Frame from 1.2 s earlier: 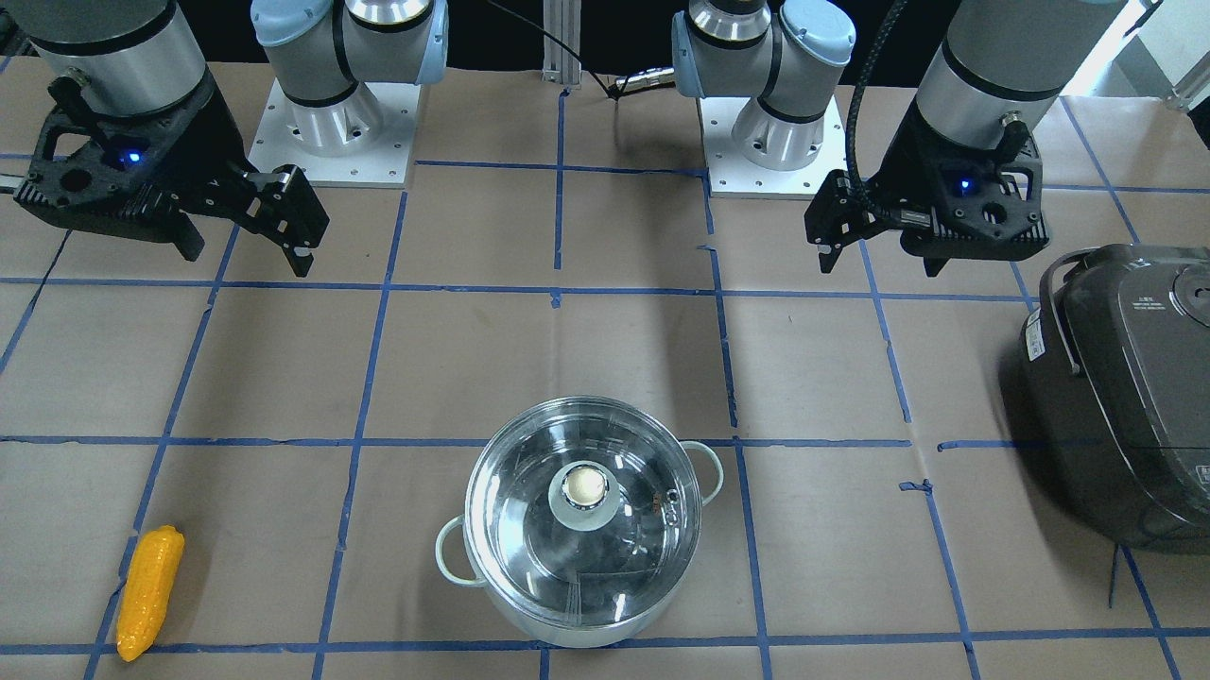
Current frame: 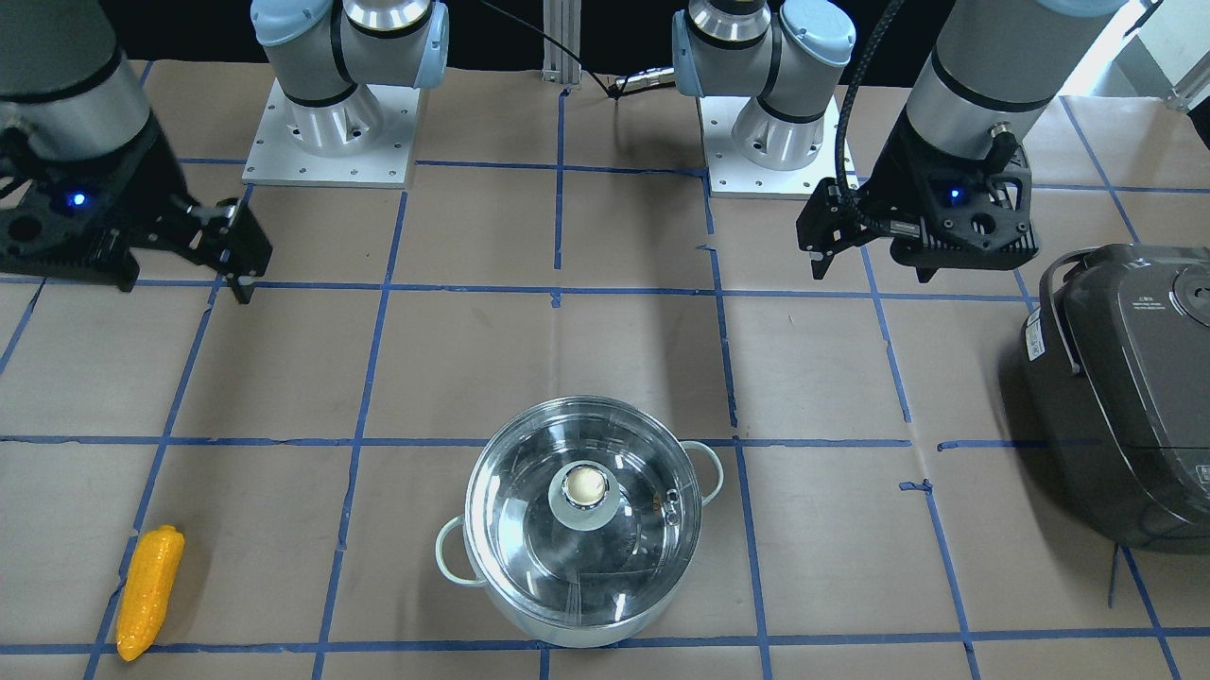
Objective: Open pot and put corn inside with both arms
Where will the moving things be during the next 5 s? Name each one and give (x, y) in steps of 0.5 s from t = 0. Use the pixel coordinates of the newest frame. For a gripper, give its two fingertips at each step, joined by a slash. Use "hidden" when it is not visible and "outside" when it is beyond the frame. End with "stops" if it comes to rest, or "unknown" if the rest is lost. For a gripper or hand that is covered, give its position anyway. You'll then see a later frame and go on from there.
yellow corn cob: (149, 591) (149, 591) (149, 591) (149, 591) (152, 578) (166, 513) (191, 460) (269, 463) (393, 485) (582, 533) (586, 521)
glass pot lid: (582, 508) (582, 508) (582, 508) (582, 508) (582, 508) (582, 508) (595, 507) (667, 502) (768, 516) (911, 557) (875, 553)
robot's left gripper: (911, 277)/(816, 274) (807, 349)/(711, 345) (688, 452)/(591, 441) (659, 510)/(567, 499) (636, 516)/(546, 511) (630, 511)/(541, 509) (611, 494)/(564, 494) (632, 473)/(582, 473) (876, 496)/(824, 501) (957, 542)/(912, 546) (893, 541)/(854, 543)
robot's right gripper: (246, 302)/(137, 292) (135, 476)/(28, 478) (151, 592)/(68, 595) (185, 598)/(112, 601) (170, 596)/(134, 598) (129, 552)/(88, 554) (226, 461)/(182, 462) (278, 454)/(235, 454) (457, 506)/(416, 505) (612, 534)/(577, 533) (606, 521)/(572, 520)

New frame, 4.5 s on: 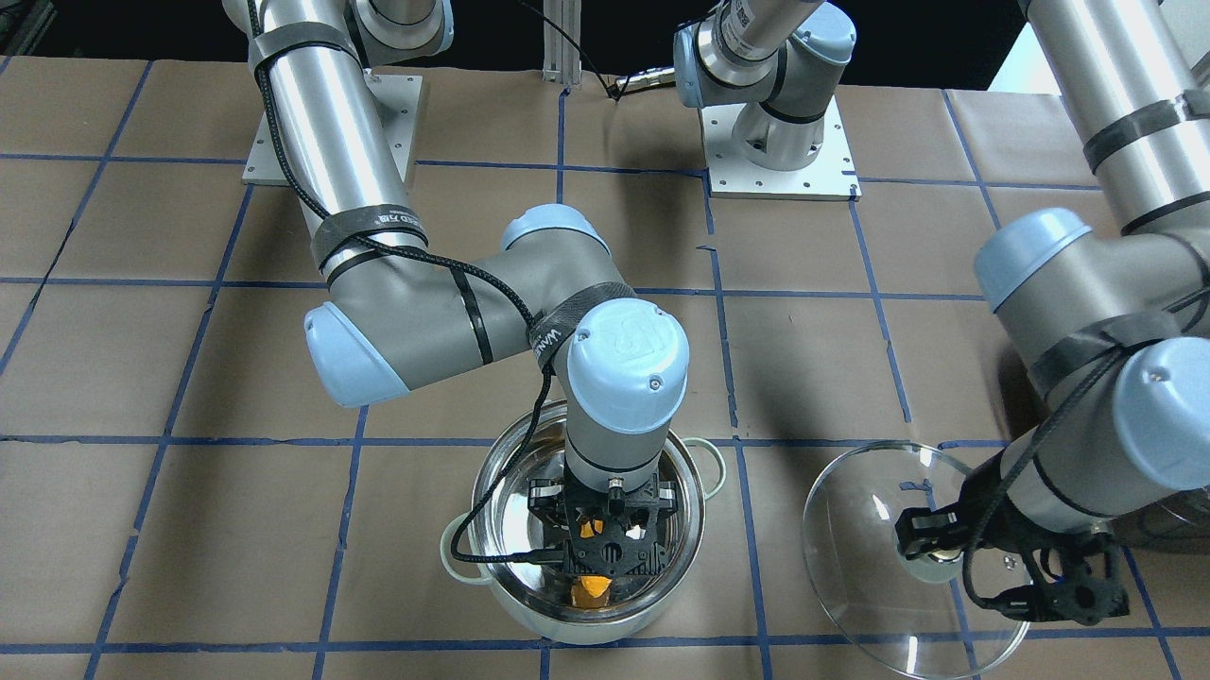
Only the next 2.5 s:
yellow corn cob: (590, 535) (586, 521) (582, 510) stops
glass pot lid: (917, 559) (874, 553) (841, 548) stops
robot's left gripper: (954, 543)/(909, 547) (891, 540)/(853, 542) (881, 533)/(830, 535) (927, 480)/(848, 483) (917, 334)/(825, 330) (876, 311)/(782, 302)
robot's right gripper: (613, 533)/(578, 532) (606, 521)/(572, 520) (606, 514)/(521, 510) (409, 363)/(308, 346) (356, 255)/(264, 243) (354, 240)/(258, 228)

